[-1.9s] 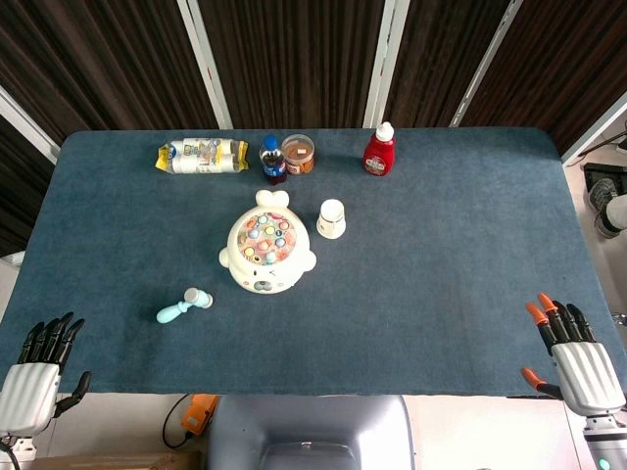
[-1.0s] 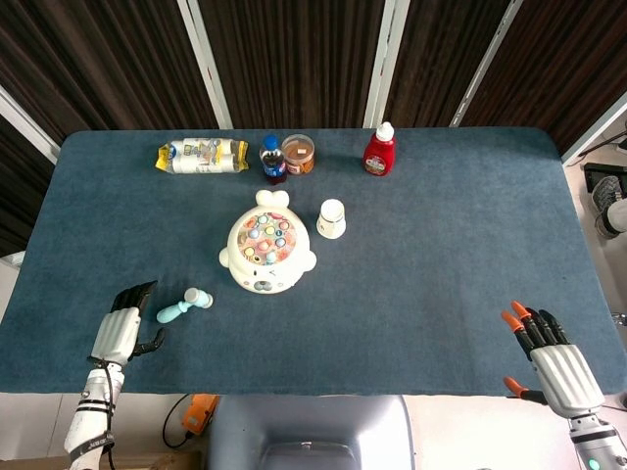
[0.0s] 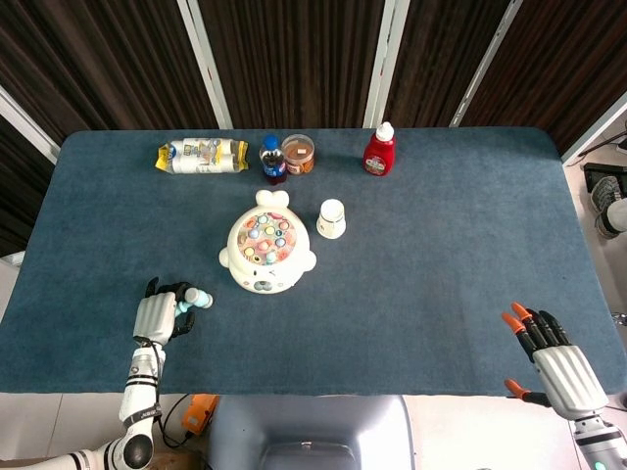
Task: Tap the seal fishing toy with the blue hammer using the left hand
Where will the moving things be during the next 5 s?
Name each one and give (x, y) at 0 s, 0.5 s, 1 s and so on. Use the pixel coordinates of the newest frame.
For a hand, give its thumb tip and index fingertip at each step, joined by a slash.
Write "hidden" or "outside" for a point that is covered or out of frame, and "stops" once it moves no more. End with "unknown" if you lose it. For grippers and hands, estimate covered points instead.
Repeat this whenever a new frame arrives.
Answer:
light blue toy hammer: (185, 305) (185, 305) (186, 305) (183, 304) (177, 298) (179, 274) (207, 234) (237, 237) (244, 242) (245, 242) (237, 234)
left robot hand: (192, 312)/(189, 285) (193, 309)/(192, 286) (192, 309)/(191, 287) (189, 307)/(186, 286) (184, 300)/(180, 280) (184, 276)/(180, 254) (214, 238)/(208, 213) (243, 241)/(239, 219) (248, 246)/(245, 223) (249, 246)/(246, 223) (241, 238)/(237, 215)
right robot hand: (506, 380)/(504, 314) (506, 380)/(504, 314) (506, 379)/(504, 313) (506, 379)/(505, 313) (506, 379)/(505, 313) (506, 379)/(503, 313) (509, 375)/(509, 308) (513, 372)/(514, 305) stops

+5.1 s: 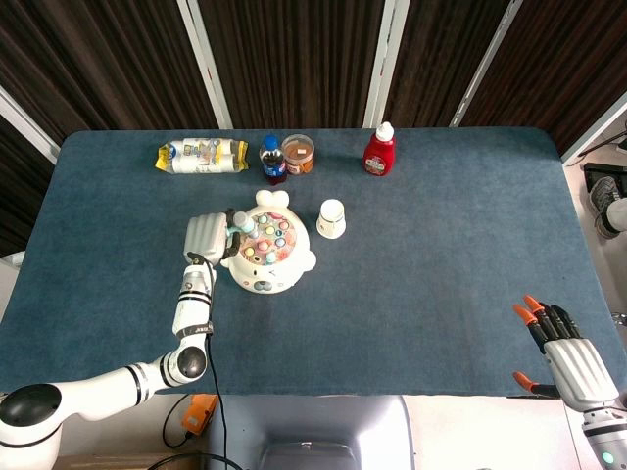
light blue toy hammer: (233, 230) (235, 235) (236, 235) (233, 241) (210, 267) (198, 281) stops
left robot hand: (237, 234)/(232, 211) (238, 239)/(235, 217) (240, 239)/(238, 218) (238, 245)/(236, 224) (214, 271)/(213, 249) (202, 286)/(201, 264) (204, 287)/(203, 266) (204, 290)/(204, 268) (206, 292)/(207, 260) (205, 290)/(207, 257) (207, 294)/(208, 255)
right robot hand: (514, 372)/(514, 305) (514, 371)/(515, 305) (514, 372)/(515, 305) (514, 372)/(514, 306) (507, 378)/(504, 312) stops

